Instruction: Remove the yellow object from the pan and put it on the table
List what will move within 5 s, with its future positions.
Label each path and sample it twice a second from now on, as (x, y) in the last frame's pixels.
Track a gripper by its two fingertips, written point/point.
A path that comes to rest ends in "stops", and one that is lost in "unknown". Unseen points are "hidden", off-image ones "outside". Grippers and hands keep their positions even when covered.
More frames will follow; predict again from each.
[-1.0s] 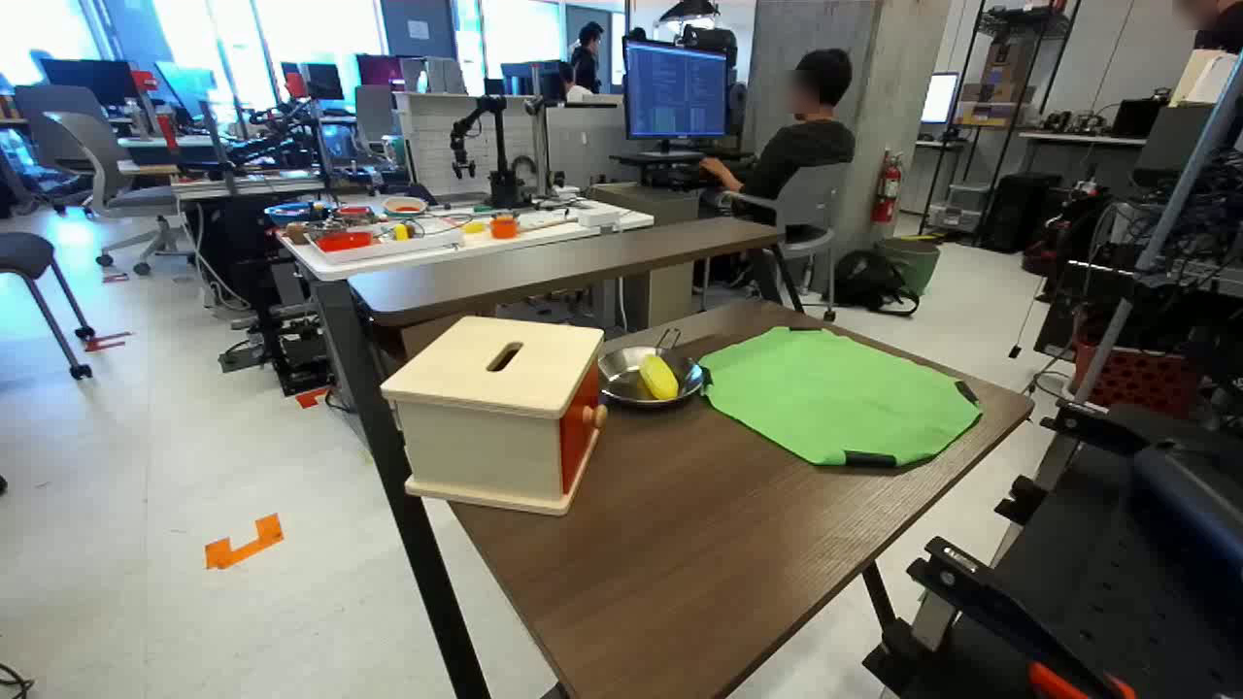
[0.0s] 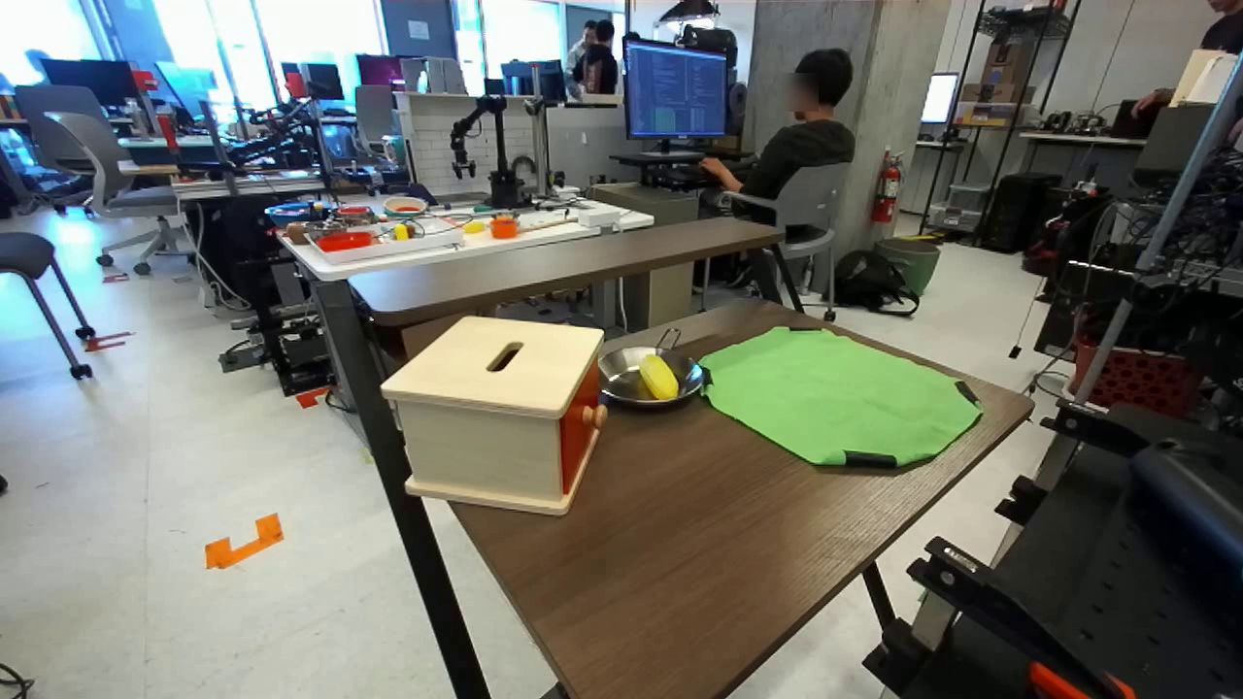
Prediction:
gripper: outside (1018, 18)/outside (866, 105)/(806, 82) (757, 191)/(690, 181) (717, 261)/(649, 258) (698, 310)/(629, 311) (697, 335)/(629, 336) (700, 353)/(633, 356) (701, 360)/(635, 366) (688, 368)/(635, 373) (671, 373)/(650, 376)

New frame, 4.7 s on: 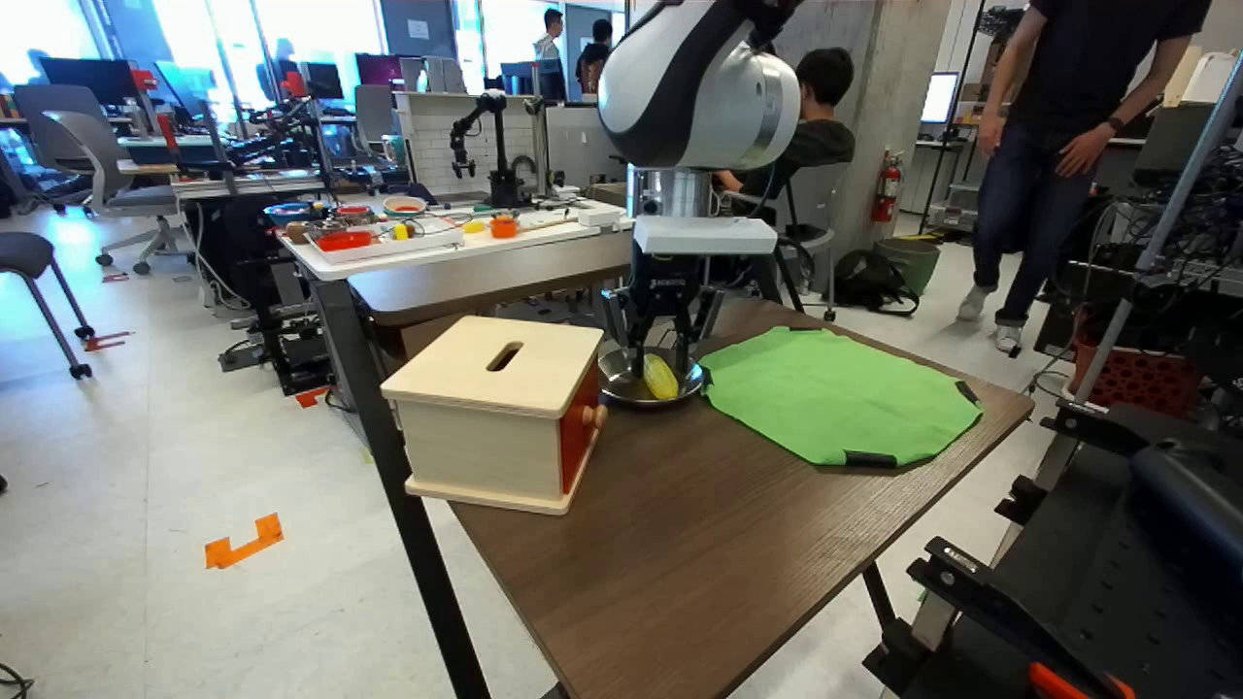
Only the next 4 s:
yellow toy corn: (658, 377) (656, 372) (653, 368) (662, 349) (711, 369) (742, 420) (748, 444) (752, 463) (762, 454)
gripper: (681, 371)/(641, 376) (670, 373)/(652, 375) (668, 366)/(650, 369) (676, 344)/(657, 347) (725, 362)/(705, 367) (759, 413)/(740, 422) (763, 438)/(744, 448) (775, 443)/(734, 466) (780, 410)/(712, 444)

